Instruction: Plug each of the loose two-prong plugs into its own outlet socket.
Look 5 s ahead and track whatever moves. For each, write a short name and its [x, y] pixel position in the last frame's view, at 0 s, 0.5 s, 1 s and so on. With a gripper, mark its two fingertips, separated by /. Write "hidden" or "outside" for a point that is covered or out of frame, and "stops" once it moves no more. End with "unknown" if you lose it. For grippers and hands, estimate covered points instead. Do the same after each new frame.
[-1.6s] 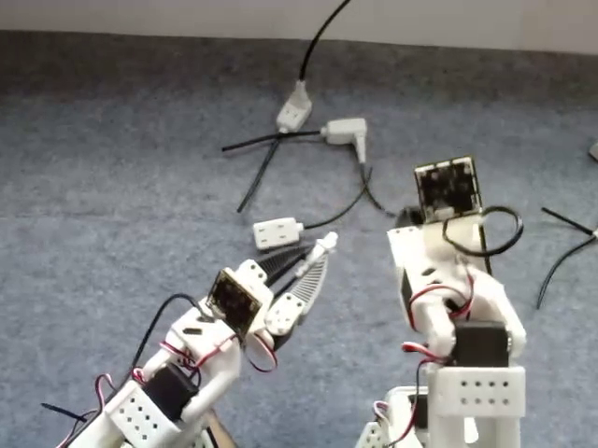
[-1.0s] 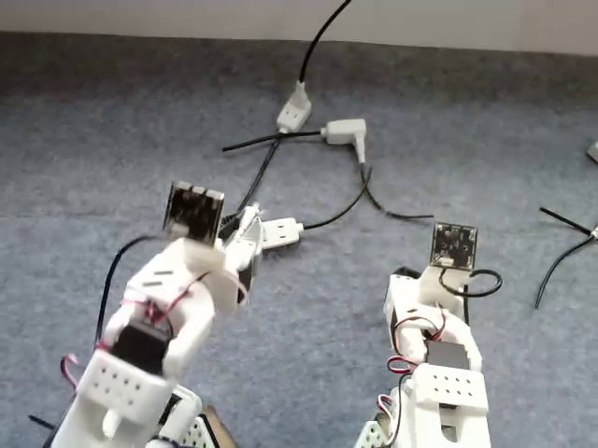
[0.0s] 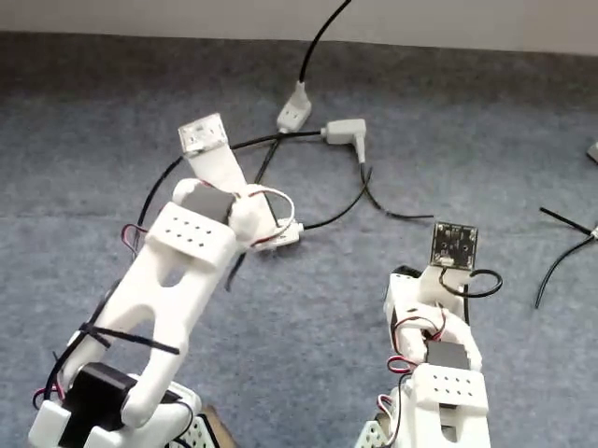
left gripper: [254, 232]/[270, 229] [256, 236]/[272, 231] [258, 238]/[273, 234] [258, 237]/[274, 234] [257, 237]/[273, 234] [257, 236]/[272, 233] [257, 234]/[273, 230] [261, 221]/[278, 219] stops

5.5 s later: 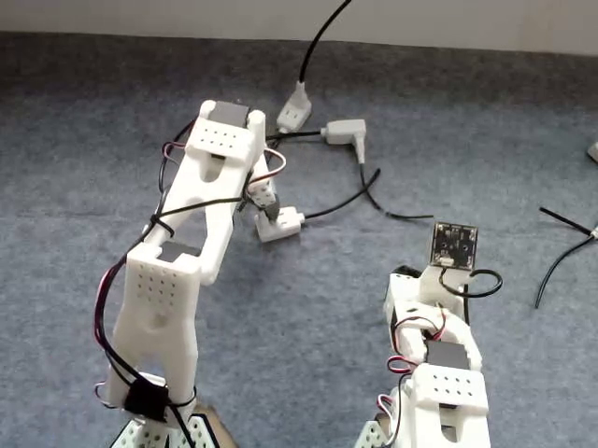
white two-prong plug with black cord: [263, 221] hidden hidden [264, 229] hidden hidden hidden [301, 155] [302, 155] [303, 156] hidden
white outlet socket with black cord: [280, 225] [280, 225] [280, 225] [280, 226] hidden hidden hidden [311, 136] [312, 136] [313, 136] hidden
left gripper: [249, 214]/[274, 220] [279, 200]/[315, 220] [271, 206]/[300, 233] [264, 214]/[283, 245] [278, 185]/[292, 213] [291, 133]/[305, 155] [288, 120]/[303, 141] [296, 90]/[344, 107] [281, 117]/[321, 128] [271, 166]/[294, 172] [311, 233]/[324, 240]
right gripper: [404, 268]/[418, 271] [404, 265]/[418, 268] [405, 264]/[419, 268] [405, 263]/[419, 268] [405, 263]/[419, 268] [405, 263]/[419, 268] [405, 263]/[424, 266] [405, 263]/[425, 266] [448, 259]/[465, 269] [491, 256]/[505, 273] outside

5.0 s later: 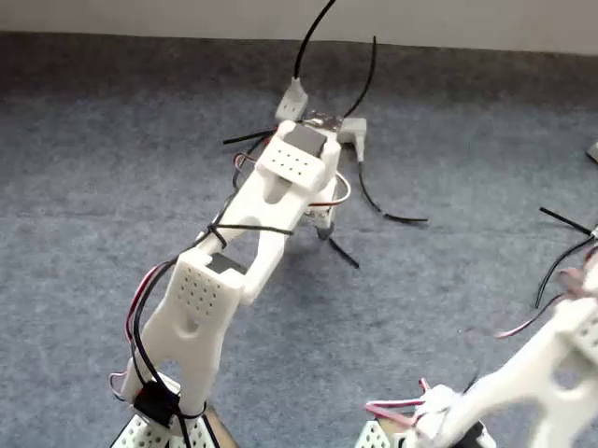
white outlet socket with black cord: hidden hidden hidden hidden hidden hidden hidden [580, 180] hidden hidden [560, 220]
right gripper: outside outside outside outside outside outside outside outside [562, 210]/[587, 214] [567, 216]/[591, 220] [573, 245]/[594, 244]

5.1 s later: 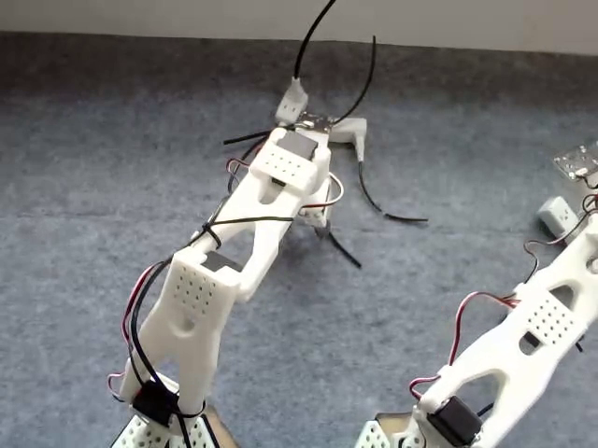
white outlet socket with black cord: [560, 220] [561, 221] [562, 222] [560, 222] [557, 221] [554, 221] [553, 223] [552, 228] stops
right gripper: [575, 252]/[595, 249] outside outside outside outside [557, 228]/[584, 233] [546, 216]/[573, 222] [528, 197]/[553, 203] [512, 171]/[536, 178] [437, 236]/[455, 239] [392, 294]/[407, 295]

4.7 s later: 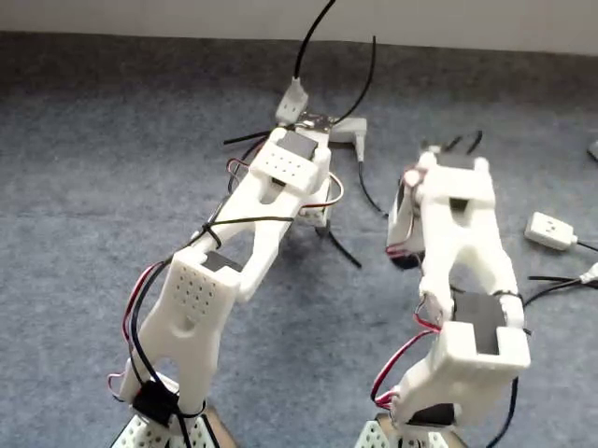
white outlet socket with black cord: [594, 151] [594, 151] [594, 151] [594, 151] [594, 151] hidden [594, 208] [594, 211] stops
right gripper: [402, 267]/[418, 267] [392, 296]/[407, 297] [392, 299]/[407, 300] [392, 299]/[407, 300] [392, 299]/[407, 300] [392, 299]/[407, 300] [392, 299]/[407, 300] [392, 299]/[407, 300] [391, 299]/[407, 300] [390, 300]/[406, 301] [385, 305]/[401, 306]

